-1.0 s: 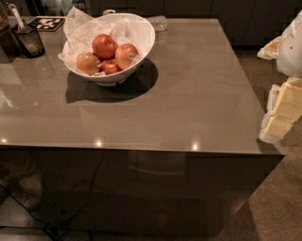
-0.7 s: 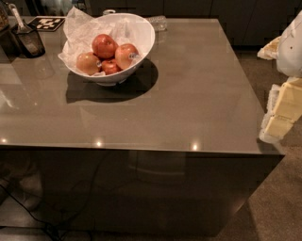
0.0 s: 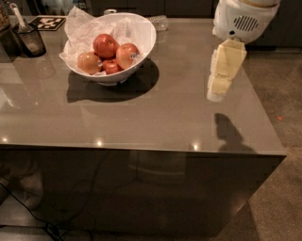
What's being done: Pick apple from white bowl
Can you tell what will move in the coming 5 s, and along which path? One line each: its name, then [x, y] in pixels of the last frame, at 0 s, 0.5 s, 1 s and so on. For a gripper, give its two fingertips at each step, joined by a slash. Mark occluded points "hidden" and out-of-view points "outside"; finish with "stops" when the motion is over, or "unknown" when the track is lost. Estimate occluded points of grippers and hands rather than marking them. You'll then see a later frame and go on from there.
robot gripper: [214, 99]/[211, 88] [204, 94]/[201, 83] [180, 82]/[178, 72] [164, 73]/[162, 64] [151, 68]/[147, 60] [140, 66]/[137, 58] [132, 65]/[132, 56] [123, 64]/[128, 55] [121, 64]/[127, 55] [118, 64]/[127, 54] [114, 64]/[129, 53]

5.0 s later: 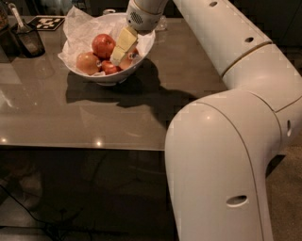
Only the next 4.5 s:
robot gripper: [114, 64]/[129, 53] [113, 66]/[130, 54] [112, 68]/[129, 54] [111, 70]/[128, 54] [109, 72]/[127, 55] [111, 72]/[127, 56] [116, 71]/[127, 56] stops

